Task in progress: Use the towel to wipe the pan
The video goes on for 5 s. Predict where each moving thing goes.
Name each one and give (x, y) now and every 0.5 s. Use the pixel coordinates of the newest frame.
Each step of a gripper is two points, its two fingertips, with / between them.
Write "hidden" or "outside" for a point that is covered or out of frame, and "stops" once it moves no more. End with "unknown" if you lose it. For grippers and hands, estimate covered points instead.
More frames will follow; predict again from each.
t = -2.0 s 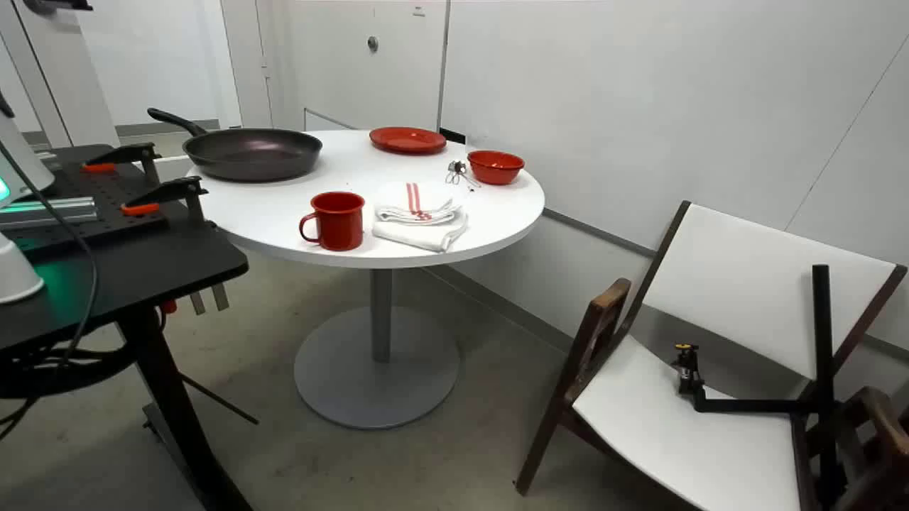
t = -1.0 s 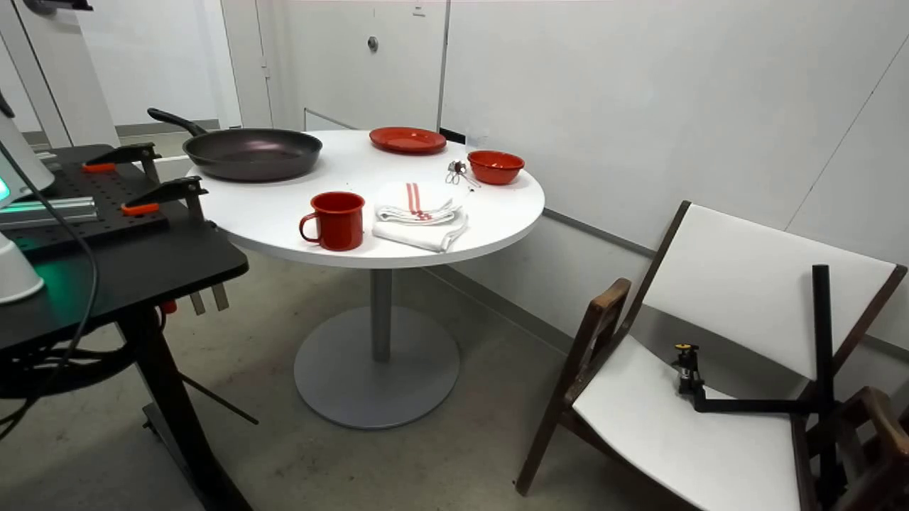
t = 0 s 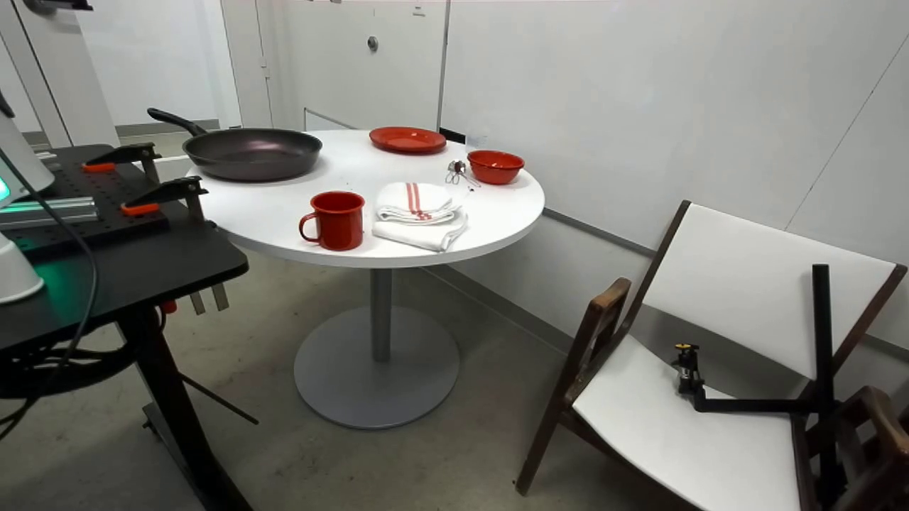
gripper: (337, 6)/(312, 4) (378, 56)/(354, 54) (391, 103)/(371, 93) (398, 131)/(381, 120) (398, 156)/(384, 144) (394, 171)/(385, 159) (393, 168)/(385, 156) (398, 176)/(391, 165) (400, 188)/(394, 177) (405, 199)/(400, 189) (407, 205)/(403, 196)

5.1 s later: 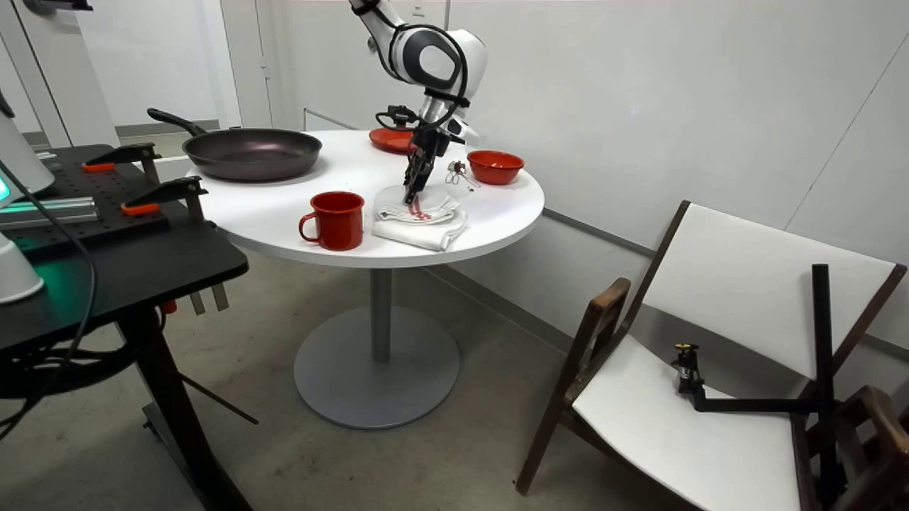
white towel with red stripes: (416, 204) (417, 202) (418, 200) (413, 191) (400, 177) (391, 171) (383, 174) (375, 177) stops
plain white folded towel: (420, 227) (420, 226) (420, 224) (418, 220) (408, 213) (399, 210) (395, 209) stops
gripper: (406, 205)/(403, 197) (406, 203)/(405, 201) (408, 199)/(407, 198) (403, 184)/(402, 182) (388, 166)/(386, 165) (380, 155)/(378, 154) (373, 149)/(369, 148) (372, 149)/(370, 148) (371, 148)/(371, 148) (369, 151)/(365, 149) (371, 157)/(355, 151)

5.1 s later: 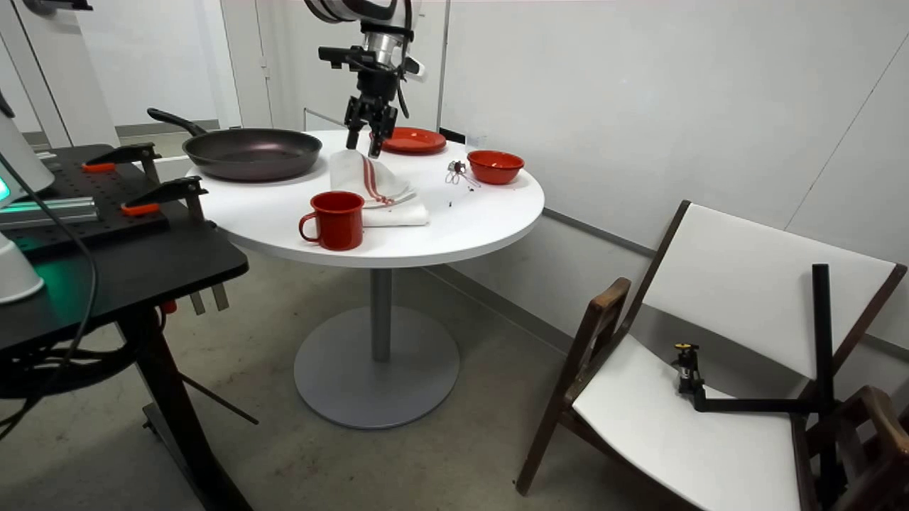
gripper: (372, 159)/(352, 151) (369, 162)/(341, 157) (374, 167)/(340, 166) (380, 176)/(344, 178) (375, 177)/(338, 178) (365, 180)/(328, 181) (355, 181)/(318, 182) (353, 191)/(316, 191) (351, 197)/(322, 197) (343, 198)/(334, 198) (343, 192)/(338, 192)

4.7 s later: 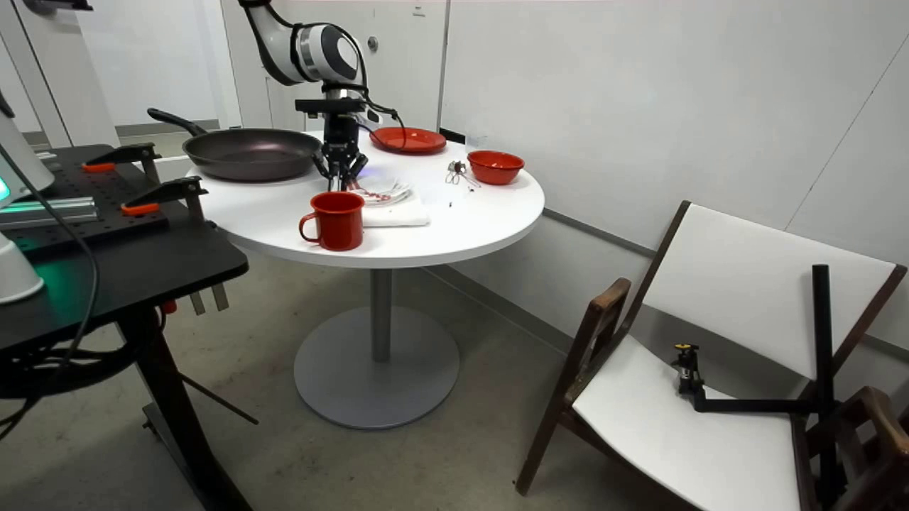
white towel with red stripes: (368, 190) (367, 184) (355, 150) (343, 129) (330, 116) (318, 112) (310, 119) (301, 125) (297, 129) (295, 131) (290, 136)
gripper: (341, 197)/(336, 197) (344, 180)/(339, 180) (337, 134)/(332, 134) (328, 85)/(324, 86) (311, 74)/(307, 76) (307, 87)/(303, 88) (309, 90)/(304, 91) (291, 109)/(286, 110) (284, 115)/(279, 116) (284, 115)/(279, 116) (279, 125)/(274, 126)

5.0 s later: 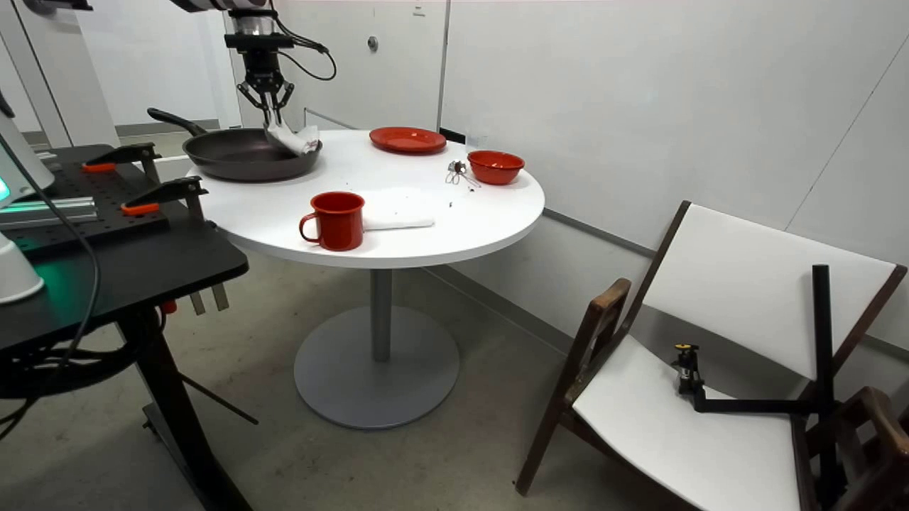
white towel with red stripes: (290, 136) (269, 144) (254, 149) (254, 151) (266, 152) (278, 152) (279, 152) (270, 152) (247, 152) (247, 153) (259, 153)
gripper: (279, 125)/(274, 126) (249, 141)/(245, 141) (225, 159)/(221, 157) (222, 160)/(217, 158) (243, 160)/(238, 159) (258, 162)/(253, 161) (266, 164)/(261, 163) (249, 165)/(244, 164) (210, 164)/(205, 162) (217, 166)/(211, 165) (238, 173)/(233, 172)

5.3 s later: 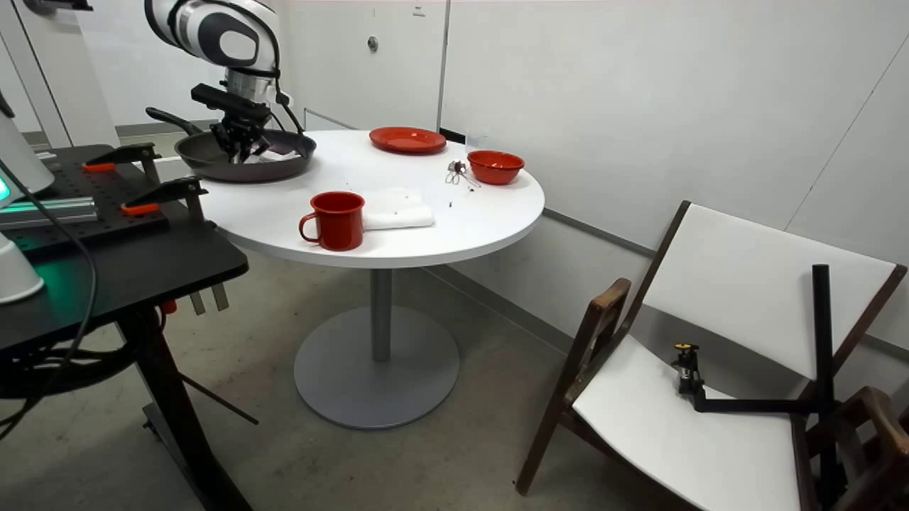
white towel with red stripes: (263, 152) (279, 149) (284, 147) (282, 143) (260, 142) (245, 145) (243, 146) (252, 146) (270, 144) (287, 144) (288, 145)
gripper: (241, 174)/(236, 172) (261, 165)/(256, 164) (270, 155)/(265, 155) (271, 143)/(266, 143) (242, 142)/(237, 142) (217, 152)/(212, 151) (218, 153)/(213, 153) (222, 152)/(217, 152) (252, 146)/(247, 146) (274, 152)/(269, 151) (275, 154)/(271, 153)

